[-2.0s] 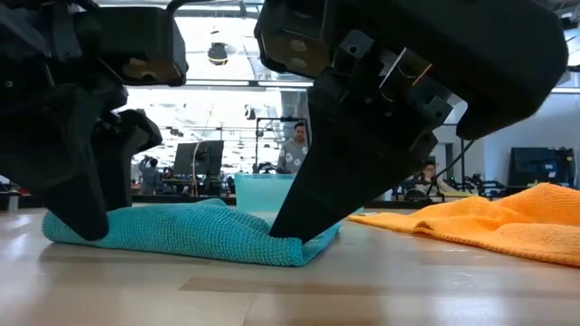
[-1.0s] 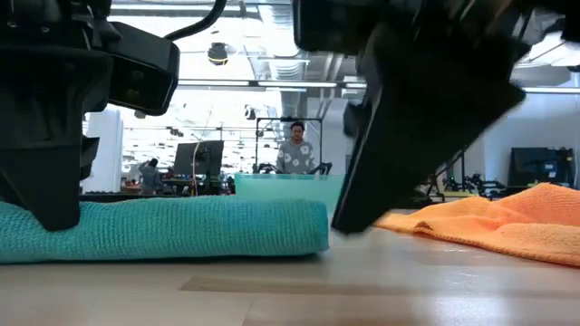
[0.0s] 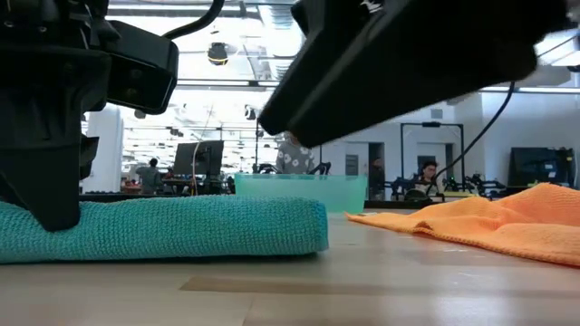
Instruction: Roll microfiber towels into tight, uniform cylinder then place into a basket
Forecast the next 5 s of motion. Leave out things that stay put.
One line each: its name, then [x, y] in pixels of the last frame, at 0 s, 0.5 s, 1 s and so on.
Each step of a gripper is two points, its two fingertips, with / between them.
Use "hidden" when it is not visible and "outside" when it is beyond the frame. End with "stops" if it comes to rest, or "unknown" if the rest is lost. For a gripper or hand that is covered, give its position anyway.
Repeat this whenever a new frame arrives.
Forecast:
teal microfiber towel: [150, 230] [150, 230] [150, 230] [158, 228] [165, 226] [169, 225] [169, 223] [169, 223] [169, 223] [169, 226] [169, 231]
robot's left gripper: [45, 261]/[43, 246] [47, 260]/[44, 246] [60, 255]/[56, 240] [86, 248]/[82, 234] [114, 239]/[109, 230] [124, 228]/[114, 222] [115, 106]/[80, 98] outside [85, 154]/[13, 183] [102, 216]/[63, 248] [99, 256]/[88, 268]
robot's right gripper: [287, 142]/[257, 130] [281, 231]/[260, 201] [282, 237]/[269, 215] [297, 265]/[284, 242] [297, 264]/[291, 253] [301, 267]/[300, 266] [310, 275]/[310, 274] [310, 275]/[310, 275] [309, 275]/[309, 274] [310, 275]/[310, 275] [321, 283]/[320, 283]

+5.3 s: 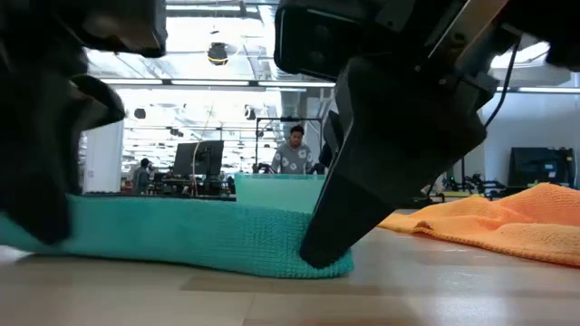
teal microfiber towel: [169, 235] [172, 229] [175, 223] [178, 217] [174, 227] [171, 233] [178, 232] [190, 232] [195, 233] [200, 235] [190, 235]
robot's left gripper: [41, 246]/[36, 249] [41, 226]/[40, 225] [71, 243]/[73, 242] [73, 244]/[74, 243] [74, 244]/[75, 243] [69, 243]/[70, 242] [69, 247]/[70, 238] [81, 184]/[71, 171] [89, 95]/[40, 58] [113, 209]/[91, 204] [58, 242]/[39, 231]
robot's right gripper: [344, 297]/[343, 297] [336, 274]/[335, 275] [339, 287]/[333, 288] [353, 187]/[329, 215] [219, 134]/[226, 140] [264, 265]/[267, 260] [281, 281]/[282, 275] [286, 285]/[287, 279] stops

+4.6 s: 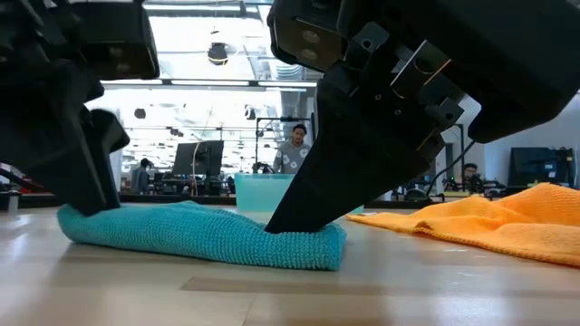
teal microfiber towel: [201, 235] [191, 233] [196, 225] [198, 222] [200, 224] [203, 225] [205, 227] [204, 229] [204, 229] [202, 224] [206, 222]
robot's left gripper: [107, 222]/[90, 219] [42, 248]/[27, 234] [68, 169]/[49, 138] [133, 185]/[121, 169] [120, 243]/[124, 232] [103, 254]/[122, 234] [113, 250]/[132, 231] [120, 247]/[138, 228] [126, 243]/[139, 226] [132, 193]/[121, 187] [111, 85]/[64, 91]
robot's right gripper: [289, 289]/[289, 283] [287, 285]/[290, 281] [292, 286]/[296, 280] [291, 285]/[295, 279] [292, 287]/[296, 280] [302, 222]/[304, 221] [298, 101]/[281, 104] [293, 214]/[274, 186] [308, 293]/[291, 258] [302, 285]/[301, 279] [296, 284]/[296, 283]

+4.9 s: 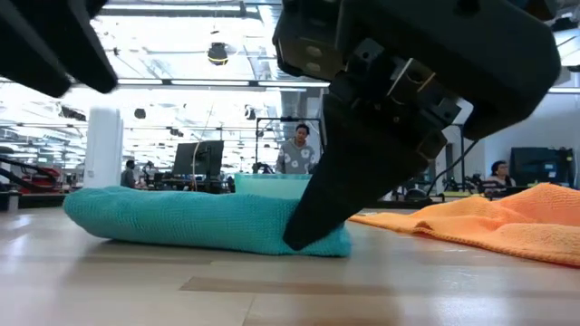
teal microfiber towel: [207, 222] [204, 221] [201, 221] [207, 224] [210, 230] [202, 231] [189, 226] [175, 221] [166, 221] [157, 221] [144, 220]
robot's left gripper: [117, 90]/[77, 93] [116, 179]/[67, 204] [129, 188]/[94, 218] [137, 229]/[107, 262] [114, 257]/[110, 261] outside outside outside outside outside outside
robot's right gripper: [302, 286]/[302, 283] [292, 285]/[292, 284] [291, 288]/[292, 286] [290, 290]/[290, 288] [297, 304]/[296, 303] [296, 287]/[294, 288] [325, 285]/[324, 288] [412, 283]/[405, 289] [308, 286]/[309, 288] [290, 251]/[292, 254] [260, 221]/[262, 225]

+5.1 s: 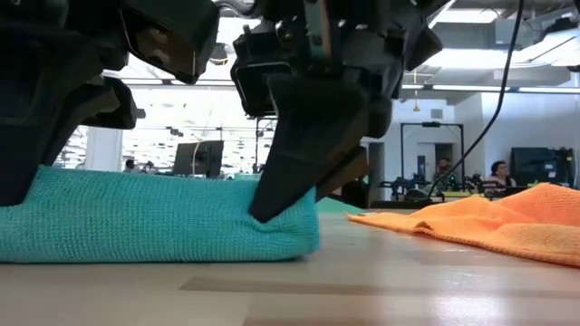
teal microfiber towel: [140, 219] [132, 211] [134, 208] [130, 207] [126, 206] [123, 205] [124, 206] [131, 208] [134, 206] [134, 208] [143, 216]
robot's left gripper: outside outside [42, 204]/[41, 205] [52, 203]/[50, 203] [63, 201]/[42, 205] [72, 125]/[42, 120] [124, 130]/[110, 129] [106, 201]/[100, 209] [106, 126]/[100, 125] [110, 183]/[103, 183] [97, 225]/[98, 225]
robot's right gripper: [253, 220]/[255, 223] [238, 199]/[240, 202] [233, 206]/[234, 207] [234, 228]/[235, 230] [236, 234]/[238, 235] [237, 235]/[239, 236] [237, 235]/[239, 237] [237, 236]/[239, 237] [237, 235]/[239, 237] [235, 234]/[236, 235] [228, 229]/[233, 233]

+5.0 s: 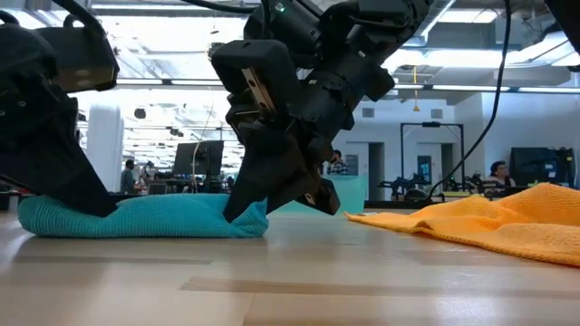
teal microfiber towel: [143, 216] [143, 216] [145, 210] [146, 209] [145, 208] [141, 209] [135, 212] [130, 213] [125, 214] stops
robot's left gripper: [97, 225]/[98, 225] [85, 236]/[84, 238] [80, 240]/[78, 242] [80, 240]/[78, 242] [78, 242]/[77, 243] [77, 241]/[76, 242] [69, 244]/[63, 246] [69, 242]/[63, 244] [78, 170]/[64, 160] [127, 155]/[121, 147] [105, 226]/[104, 225]
robot's right gripper: [228, 229]/[233, 233] [223, 214]/[231, 223] [224, 181]/[230, 190] [224, 181]/[235, 198] [237, 99]/[243, 128] [215, 63]/[211, 77] [198, 174]/[199, 171] [210, 234]/[215, 233] [213, 248]/[218, 249] stops

